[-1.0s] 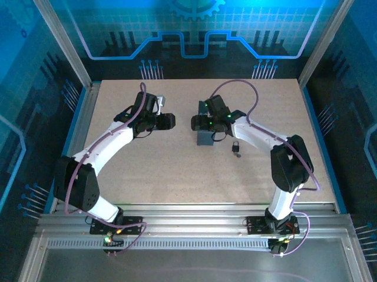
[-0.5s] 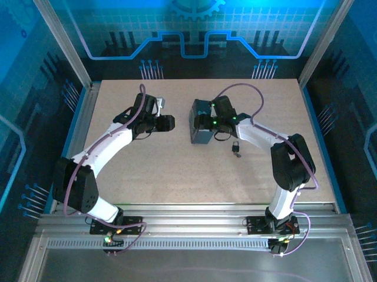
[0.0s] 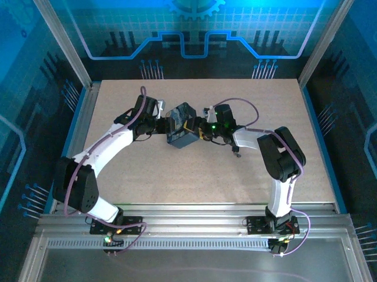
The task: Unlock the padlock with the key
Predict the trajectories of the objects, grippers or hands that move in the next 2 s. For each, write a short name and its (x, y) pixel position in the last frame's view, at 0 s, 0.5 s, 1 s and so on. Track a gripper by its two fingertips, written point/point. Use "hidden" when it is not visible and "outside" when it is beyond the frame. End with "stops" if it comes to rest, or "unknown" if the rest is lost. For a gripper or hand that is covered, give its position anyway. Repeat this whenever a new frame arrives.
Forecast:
robot's left gripper: (162, 126)/(173, 126) (163, 132)/(174, 132) (146, 128)/(165, 125) (124, 132)/(144, 132) (123, 135)/(142, 134)
robot's right gripper: (185, 126)/(193, 133) (188, 133)/(202, 138) (195, 130)/(210, 132) (244, 134)/(264, 133) (243, 138)/(262, 135)

